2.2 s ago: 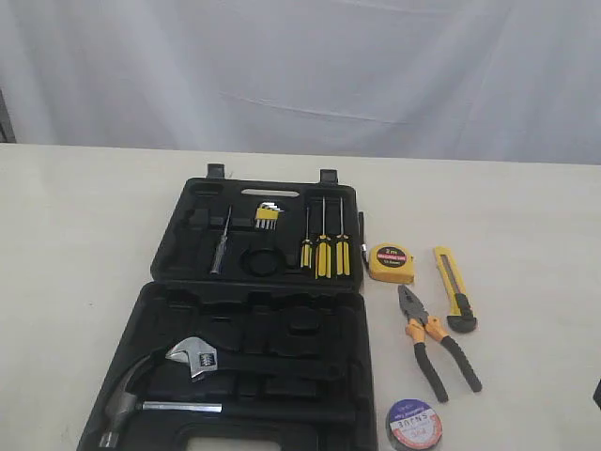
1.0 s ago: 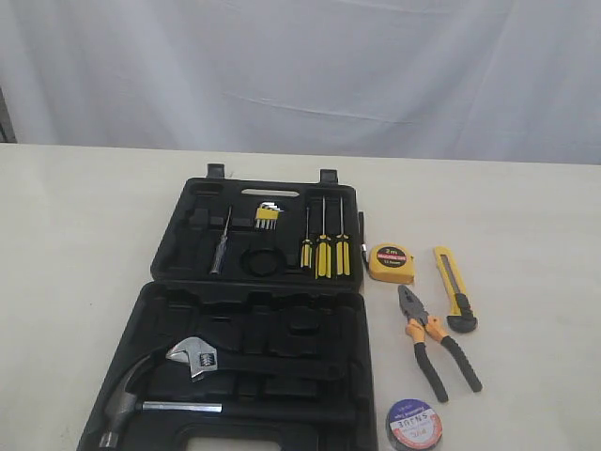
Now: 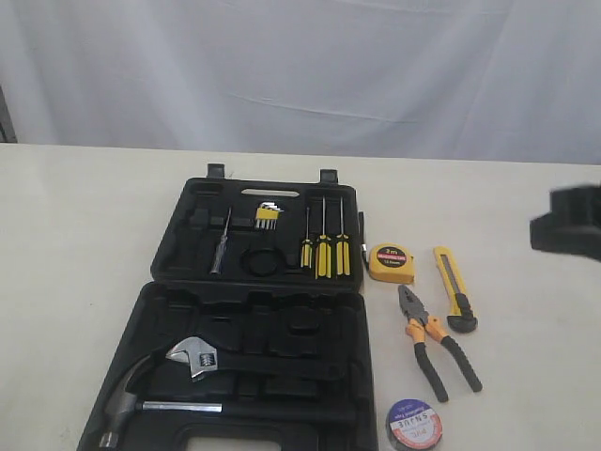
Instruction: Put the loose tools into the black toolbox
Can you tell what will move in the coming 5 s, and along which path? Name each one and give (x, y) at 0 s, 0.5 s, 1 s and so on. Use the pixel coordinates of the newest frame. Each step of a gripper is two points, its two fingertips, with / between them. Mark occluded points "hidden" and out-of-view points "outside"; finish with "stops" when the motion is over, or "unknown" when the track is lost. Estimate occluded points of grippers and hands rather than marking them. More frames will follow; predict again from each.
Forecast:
yellow tape measure: (391, 263) (391, 263) (391, 263) (391, 263) (391, 263) (391, 263) (391, 263) (391, 264) (363, 269) (293, 278) (224, 287)
robot's right gripper: (543, 229)/(543, 229) (447, 225)/(447, 225) (394, 241)/(394, 241) (400, 247)/(406, 217) (399, 264)/(406, 229) (388, 282)/(403, 242) (380, 271)/(401, 239) (380, 281)/(400, 248) (382, 286)/(399, 255) (386, 253)/(403, 221) (224, 295)/(248, 250)

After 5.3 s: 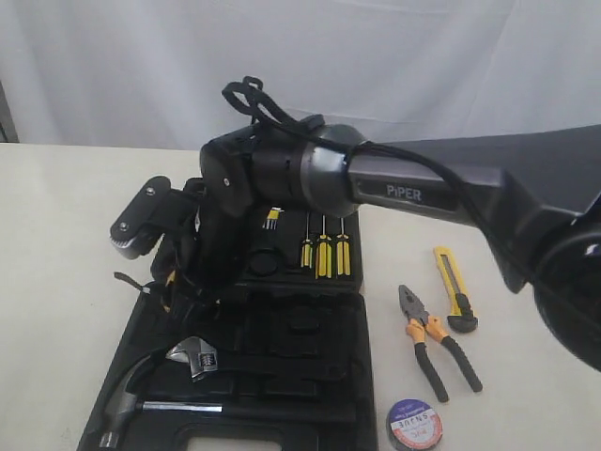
yellow tape measure: (182, 292) (174, 310) (166, 316) stops
robot's right gripper: (186, 320)/(213, 271) (169, 330)/(195, 282) (160, 343)/(185, 293) (151, 338)/(177, 288) (153, 340)/(178, 290) (157, 340)/(181, 289) (151, 326)/(177, 275) (152, 287)/(152, 287) (145, 321)/(145, 321) (154, 298)/(154, 298) (167, 299)/(167, 299)

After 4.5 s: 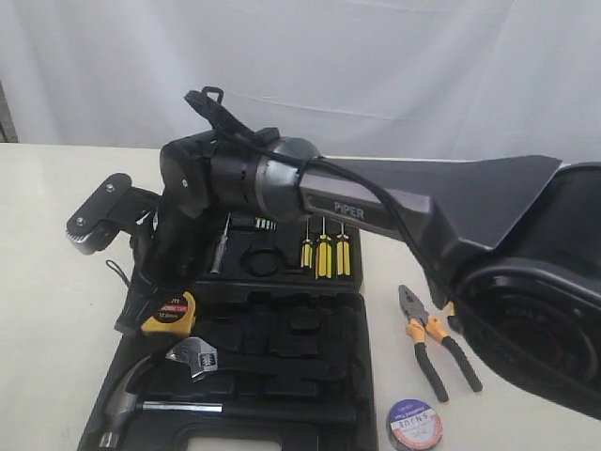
roll of electrical tape: (414, 425) (414, 425) (414, 425) (414, 425) (414, 425) (414, 425) (414, 425) (413, 428) (412, 429) (412, 432) (404, 331)
robot's right gripper: (154, 298)/(154, 298) (167, 299)/(167, 299) (296, 201)/(296, 201) (463, 385)/(463, 385) (418, 405)/(476, 374) (407, 417)/(464, 385) (401, 438)/(456, 407) (385, 446)/(438, 410) (381, 446)/(432, 406) outside/(433, 423) (383, 358)/(426, 326)

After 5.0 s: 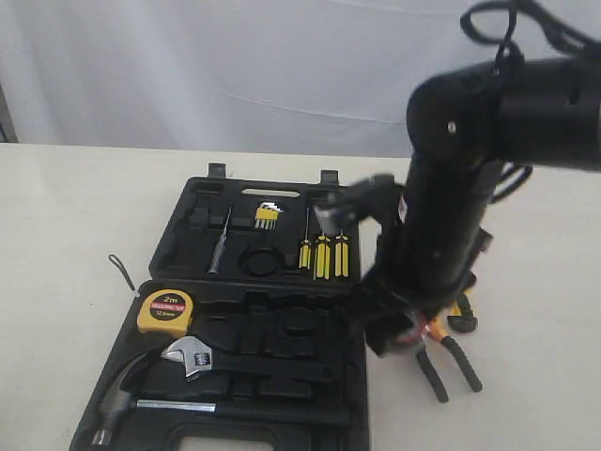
roll of electrical tape: (404, 331) (288, 218) (271, 241) (254, 256) (257, 257) (258, 258) stops
robot's right gripper: (383, 358)/(426, 326) (265, 233)/(304, 215) (251, 255)/(288, 238) (230, 267)/(267, 249) (237, 270)/(273, 251) (238, 272)/(275, 253) (235, 278)/(282, 254) (248, 237)/(260, 232) (259, 257)/(259, 257) (253, 240)/(253, 240) (255, 257)/(255, 257)

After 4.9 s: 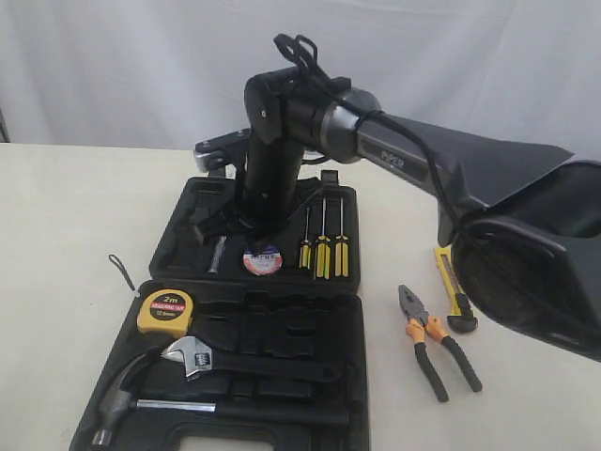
robot's right gripper: (254, 249)/(254, 249) (251, 247)/(251, 247) (245, 233)/(245, 233) (254, 256)/(254, 256) (256, 250)/(256, 250) (257, 230)/(257, 230) (275, 165)/(275, 165) (454, 194)/(454, 194) (492, 257)/(509, 255) (434, 264)/(476, 258) (452, 280)/(495, 277)

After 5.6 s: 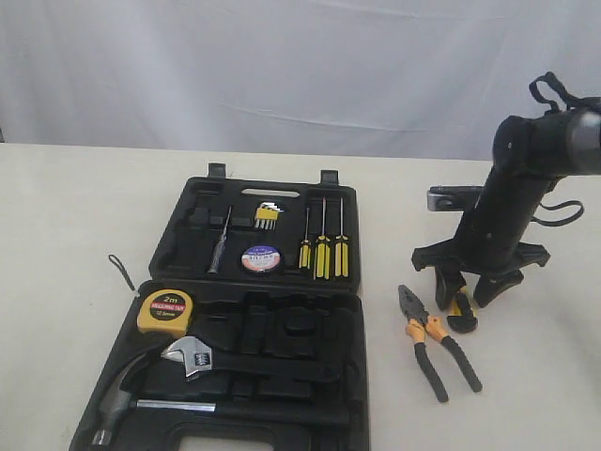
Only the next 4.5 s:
yellow utility knife: (454, 289) (387, 270) (265, 227) (182, 204) (181, 227) (184, 238) stops
robot's right gripper: (440, 302)/(479, 301) (447, 286)/(470, 284) (329, 170)/(356, 174) (163, 199)/(191, 203) (170, 230)/(197, 232) (170, 239)/(196, 241) (168, 240)/(193, 243) (166, 237)/(198, 241) (156, 231)/(204, 237) (172, 201)/(173, 201)

